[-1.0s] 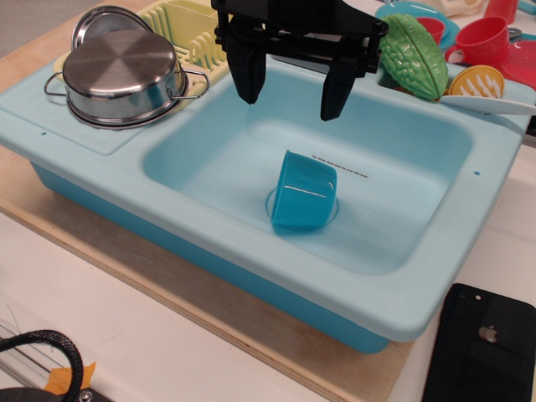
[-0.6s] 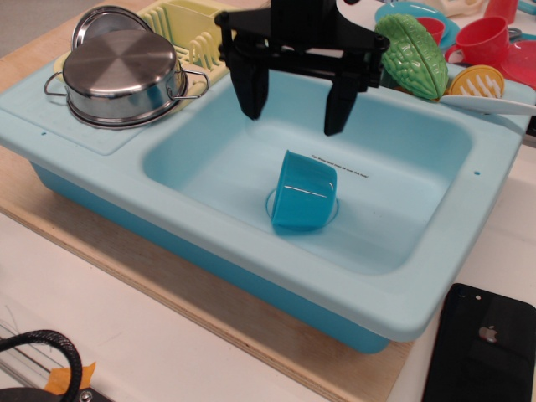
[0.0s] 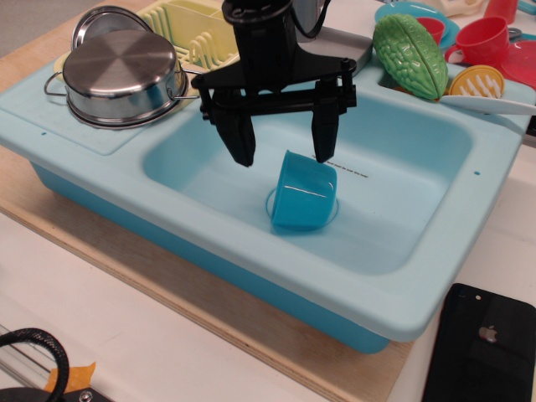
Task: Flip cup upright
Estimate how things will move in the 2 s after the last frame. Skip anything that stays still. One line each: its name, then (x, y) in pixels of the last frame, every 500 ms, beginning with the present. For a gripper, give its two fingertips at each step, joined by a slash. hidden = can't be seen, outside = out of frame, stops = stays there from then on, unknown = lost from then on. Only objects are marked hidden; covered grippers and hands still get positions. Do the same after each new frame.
blue plastic cup: (304, 191) (303, 191) (297, 193) (270, 186) (269, 173)
black robot gripper: (247, 165)/(322, 162) (261, 185)/(332, 175) (279, 197)/(332, 190) (283, 183)/(313, 193) (286, 176)/(310, 189)

